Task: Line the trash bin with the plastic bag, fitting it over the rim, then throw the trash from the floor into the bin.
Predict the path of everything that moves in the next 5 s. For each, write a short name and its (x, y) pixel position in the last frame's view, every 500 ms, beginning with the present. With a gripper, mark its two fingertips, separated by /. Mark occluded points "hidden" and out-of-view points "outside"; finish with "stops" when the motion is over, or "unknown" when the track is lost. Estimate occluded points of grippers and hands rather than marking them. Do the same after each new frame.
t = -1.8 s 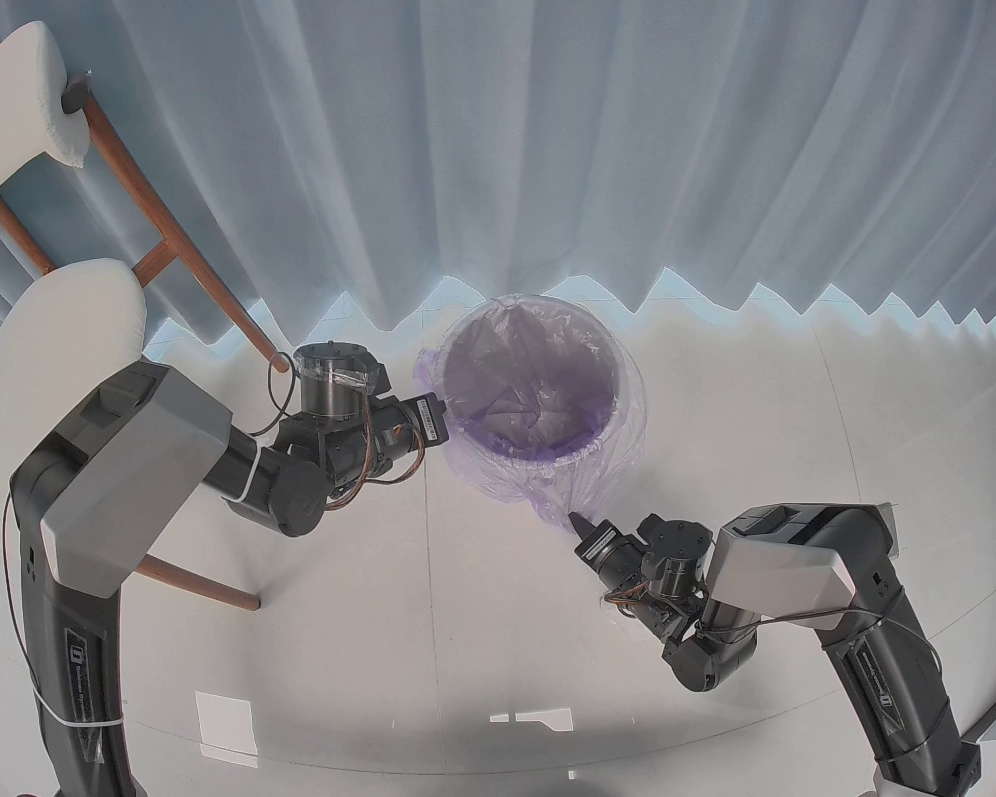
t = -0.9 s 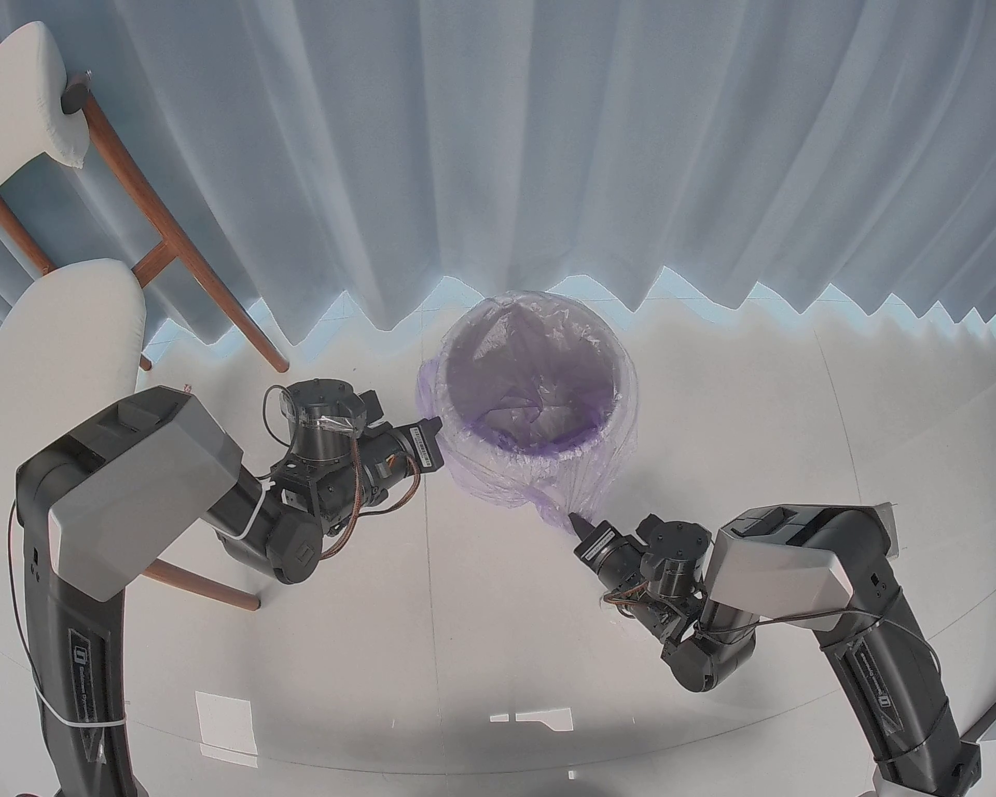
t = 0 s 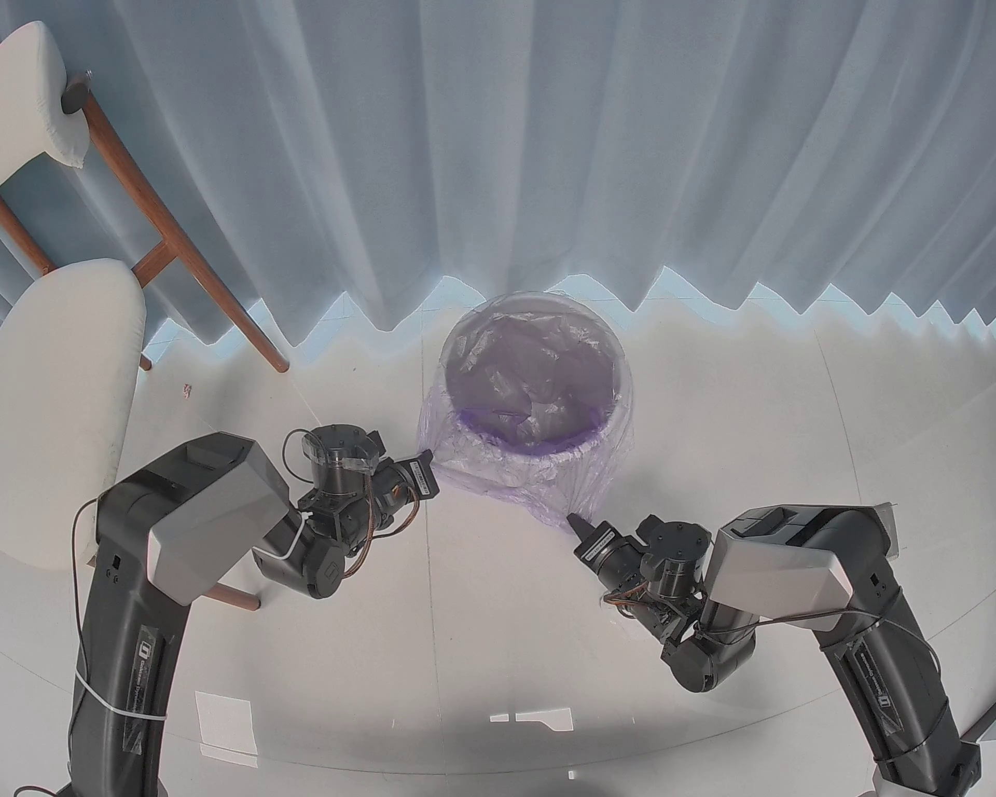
round trash bin: (534, 378) (534, 378) (534, 378) (534, 378) (534, 378) (534, 378) (534, 378) (534, 378) (534, 378) (508, 401) (476, 429)
purple plastic bag: (529, 403) (534, 395) (534, 398) (534, 401) (534, 403) (534, 403) (534, 403) (534, 403) (534, 403) (511, 418) (483, 437)
robot's left gripper: (426, 450)/(429, 450) (419, 422)/(421, 421) (417, 427)/(420, 427) (419, 448)/(439, 442) (394, 447)/(451, 434) (379, 455)/(442, 441) (425, 374)/(496, 357) (435, 396)/(505, 384) (443, 412)/(507, 403) (451, 399)/(460, 398) (387, 372)/(396, 372)
robot's right gripper: (570, 521)/(572, 523) (583, 501)/(585, 503) (584, 503)/(586, 505) (575, 502)/(589, 515) (583, 491)/(610, 528) (585, 497)/(613, 536) stops

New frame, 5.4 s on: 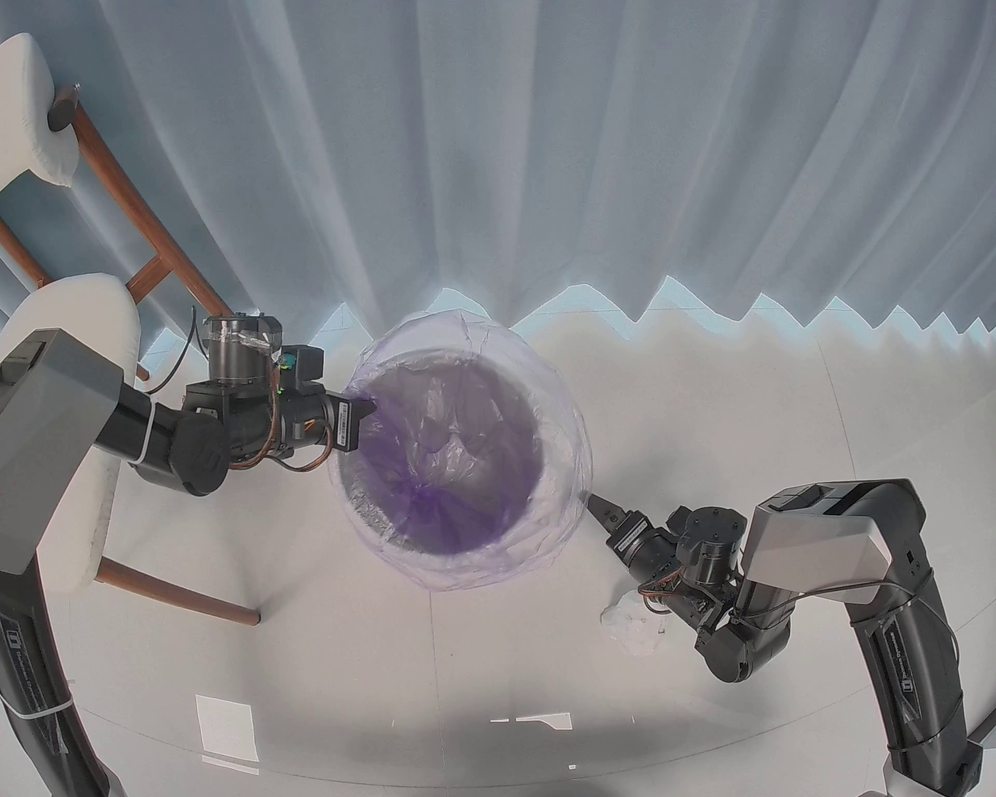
round trash bin: (450, 451) (447, 481) (446, 493) (445, 505) (448, 522) (452, 540) (456, 559) (426, 543) (411, 537) stops
purple plastic bag: (461, 451) (453, 465) (452, 481) (451, 497) (454, 513) (457, 530) (461, 546) (436, 536) (419, 540) stops
crumpled white paper: (633, 623) (635, 651) (634, 629) (632, 608) (631, 600) (630, 596) stops
robot's left gripper: (365, 398)/(373, 400) (363, 414)/(371, 417) (358, 443)/(365, 447) (367, 427)/(375, 432) (387, 431)/(395, 436) (384, 472)/(392, 477) (379, 485)/(390, 491) (347, 455)/(406, 492) (306, 426)/(368, 461) (209, 283)/(259, 272) (142, 310)/(157, 287)
robot's right gripper: (581, 499)/(610, 535) (581, 499)/(610, 535) (580, 498)/(610, 534) (580, 499)/(609, 535) (580, 499)/(609, 534) (580, 499)/(609, 534) (580, 499)/(609, 534) (579, 500)/(608, 535) (578, 503)/(608, 538) (564, 538)/(600, 565) (553, 557)/(593, 579)

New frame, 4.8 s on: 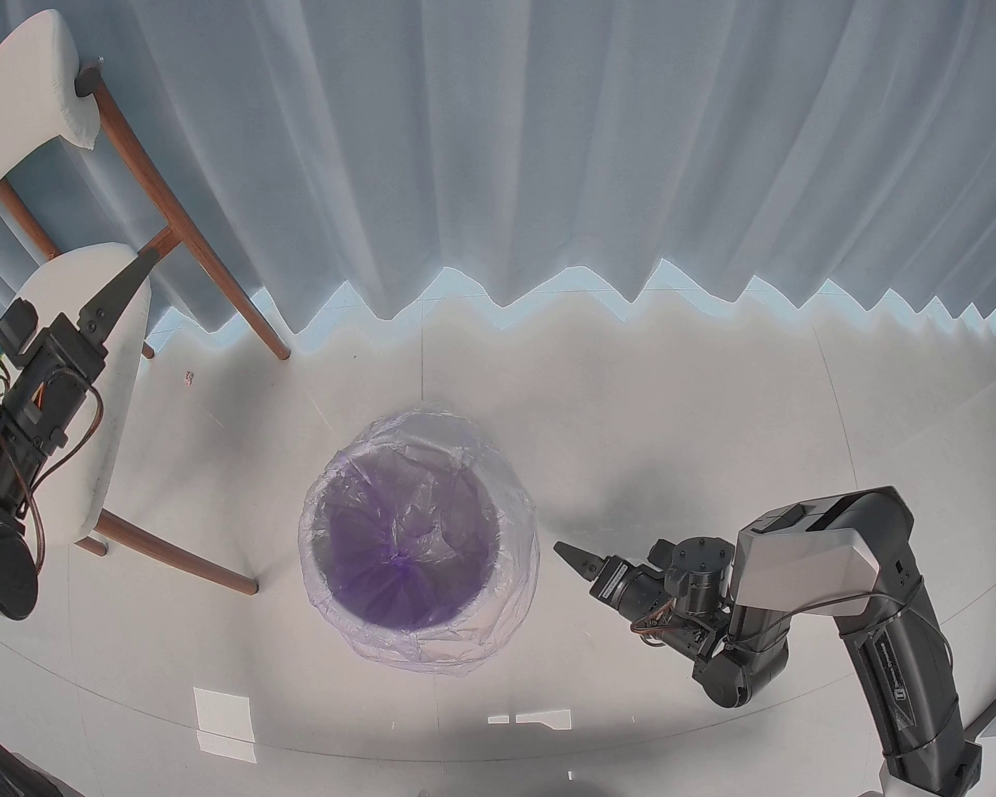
robot's left gripper: (129, 284)/(149, 253) (146, 311)/(153, 294) (106, 311)/(134, 310) (94, 301)/(121, 302) (91, 299)/(117, 300) (90, 299)/(117, 301) (120, 329)/(147, 333) (279, 542)/(340, 535) (345, 580)/(417, 559) (354, 591)/(426, 565) (337, 625)/(413, 595)
robot's right gripper: (557, 552)/(596, 575) (542, 556)/(581, 577) (513, 525)/(547, 551) (520, 514)/(552, 548) (523, 529)/(562, 557) (502, 562)/(556, 569) (548, 505)/(595, 529) (579, 475)/(606, 508) (579, 490)/(606, 521) (575, 499)/(604, 527) (574, 500)/(603, 528)

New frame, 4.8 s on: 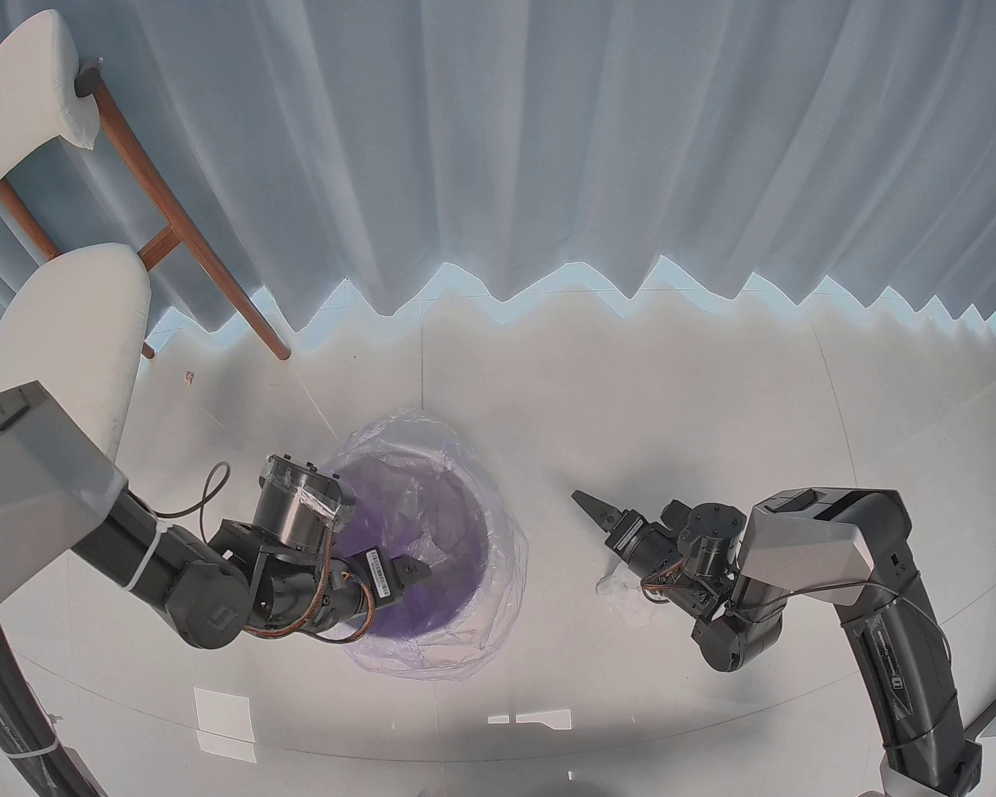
round trash bin: (401, 543) (401, 543) (401, 543) (442, 568) (440, 592) (403, 595) (390, 576) (366, 553) (345, 539) stops
purple plastic bag: (411, 546) (411, 546) (411, 546) (442, 565) (439, 589) (407, 598) (389, 580) (365, 552) (347, 537) stops
robot's left gripper: (352, 597)/(426, 569) (324, 651)/(400, 624) (351, 652)/(419, 622) (365, 641)/(405, 619) (355, 614)/(364, 611) (308, 561)/(316, 564) (319, 518)/(326, 523) (290, 463)/(350, 505) (287, 466)/(350, 507) (286, 461)/(347, 496) (289, 484)/(351, 509)

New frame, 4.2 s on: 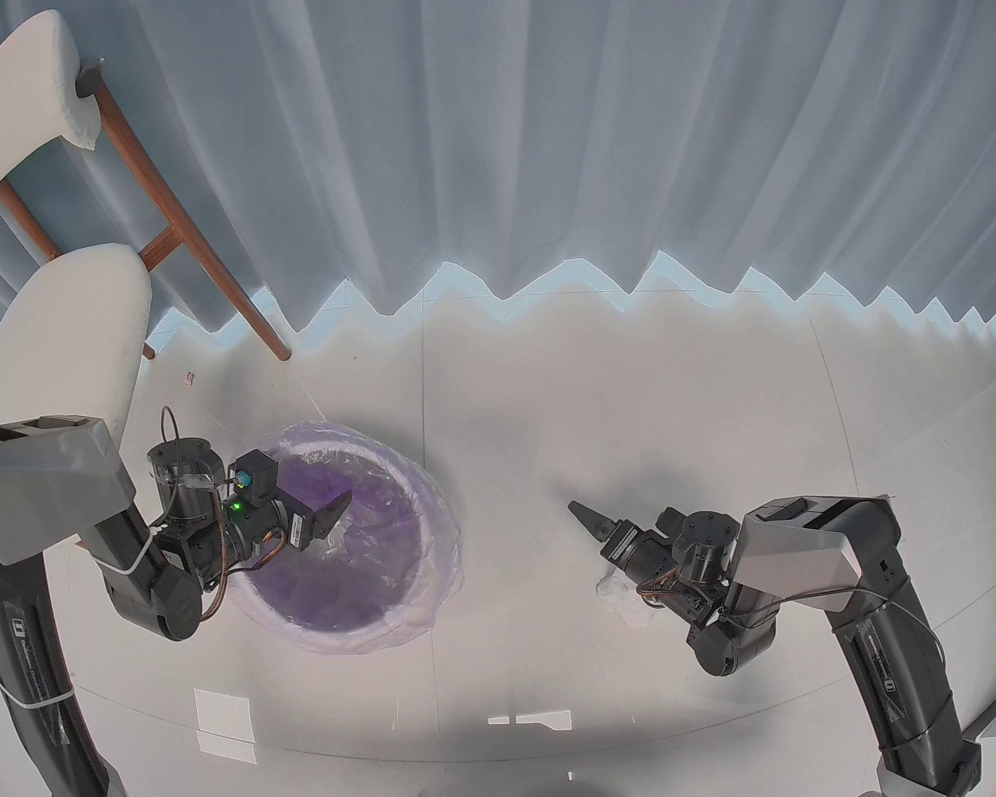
round trash bin: (338, 540) (341, 539) (344, 539) (346, 538) (349, 538) (405, 504) (423, 490) (417, 532) (397, 525) (381, 517) (380, 508)
purple plastic bag: (344, 539) (347, 540) (351, 541) (355, 542) (358, 544) (400, 520) (428, 497) (425, 539) (408, 532) (393, 525) (391, 519)
robot's left gripper: (288, 464)/(351, 502) (281, 463)/(342, 497) (296, 475)/(358, 503) (300, 464)/(362, 495) (315, 445)/(373, 487) (345, 439)/(355, 446) (341, 439)/(350, 445) (334, 493)/(343, 499) (321, 476)/(334, 484) (290, 450)/(353, 491) (257, 439)/(332, 456)

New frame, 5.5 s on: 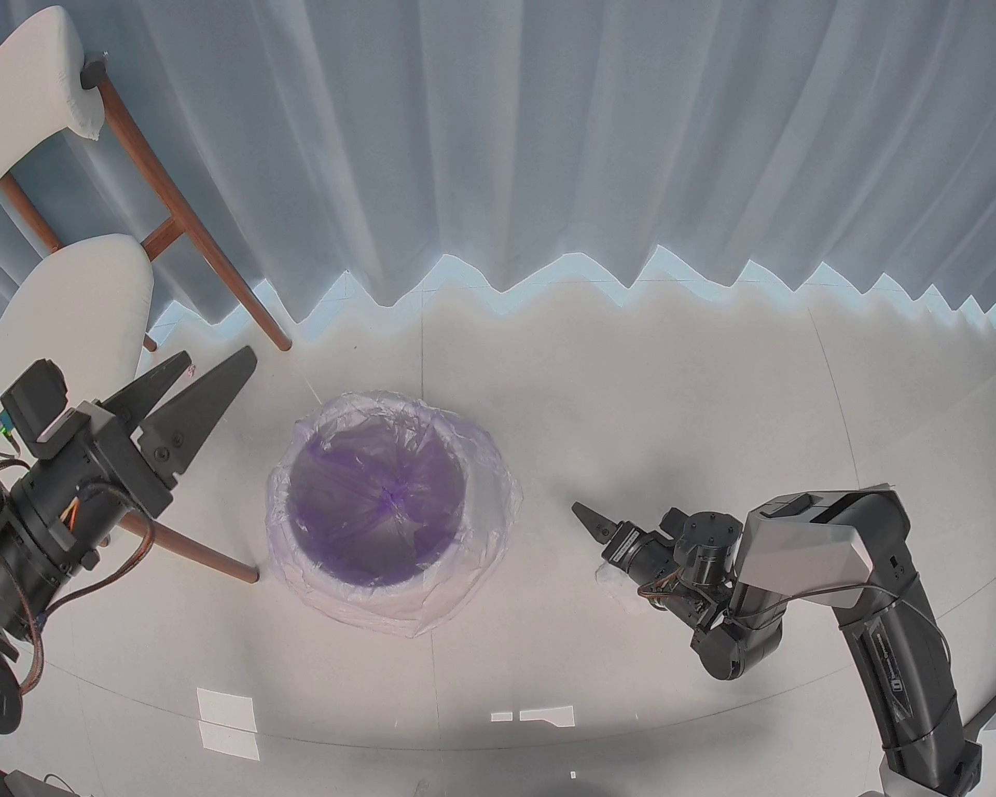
round trash bin: (378, 500) (379, 481) (381, 461) (381, 450) stops
purple plastic bag: (389, 512) (391, 494) (393, 475) (394, 464) stops
crumpled white paper: (627, 581) (627, 566) (626, 551) (623, 531) (616, 503) (608, 475) (519, 461) (430, 448) (361, 442) (423, 464) (419, 461)
robot's left gripper: (185, 361)/(247, 361) (102, 315)/(146, 301) (84, 331)/(121, 320) (78, 331)/(112, 321) (75, 328)/(109, 317) (73, 324)/(105, 312) (69, 322)/(100, 311) (65, 320)/(93, 309) stops
robot's right gripper: (575, 512)/(612, 534) (586, 499)/(640, 509) (628, 461)/(684, 466) (609, 504)/(660, 505) (633, 513)/(637, 513) (620, 434)/(625, 436) (485, 355)/(490, 358) (411, 384)/(416, 385) (376, 399)/(381, 399) (380, 339)/(440, 352) (437, 255)/(503, 286)

